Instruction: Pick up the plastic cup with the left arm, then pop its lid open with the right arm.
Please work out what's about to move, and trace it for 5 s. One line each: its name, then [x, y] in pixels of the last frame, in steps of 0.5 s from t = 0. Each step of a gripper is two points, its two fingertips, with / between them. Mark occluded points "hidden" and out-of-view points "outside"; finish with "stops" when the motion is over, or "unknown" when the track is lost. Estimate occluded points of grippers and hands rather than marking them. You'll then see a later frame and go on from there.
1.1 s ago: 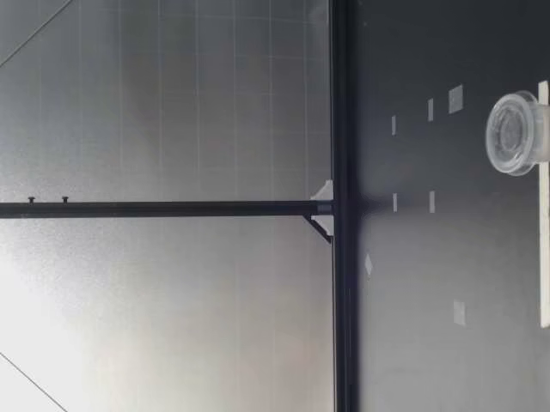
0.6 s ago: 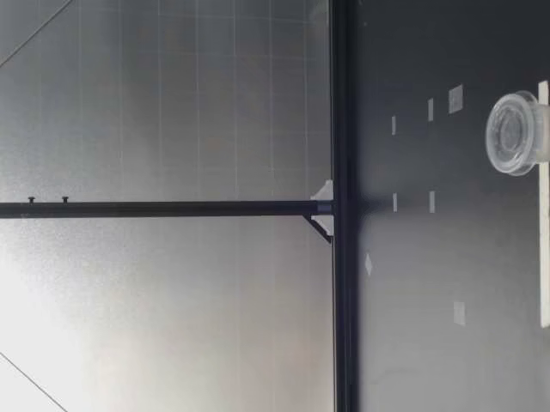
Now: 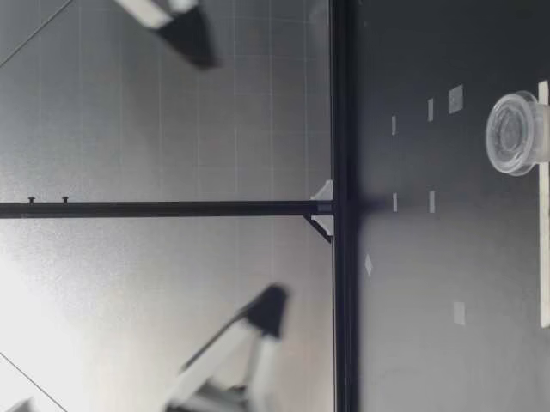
clear plastic cup with lid: [518, 133] [518, 133] [518, 133] [518, 133] [518, 133] [526, 147] [527, 149] [493, 142] [318, 161] [229, 177] [237, 178]
left gripper: [282, 289]/[274, 286] [392, 250]/[376, 248] [452, 232]/[422, 232] [510, 198]/[474, 201] [543, 164]/[511, 171] [548, 145]/[522, 155] [548, 144]/[523, 152] [517, 141]/[491, 147] [337, 157]/[318, 161] [244, 171]/[230, 173] [253, 169]/[239, 173]
right gripper: [211, 67]/[205, 65] [355, 92]/[347, 92] [439, 101]/[430, 103] [475, 108]/[465, 111] [495, 112]/[484, 114] [515, 104]/[505, 106] [520, 100]/[509, 103] [448, 82]/[435, 86] [268, 57]/[307, 62] [182, 94]/[261, 106] [116, 93]/[196, 119]

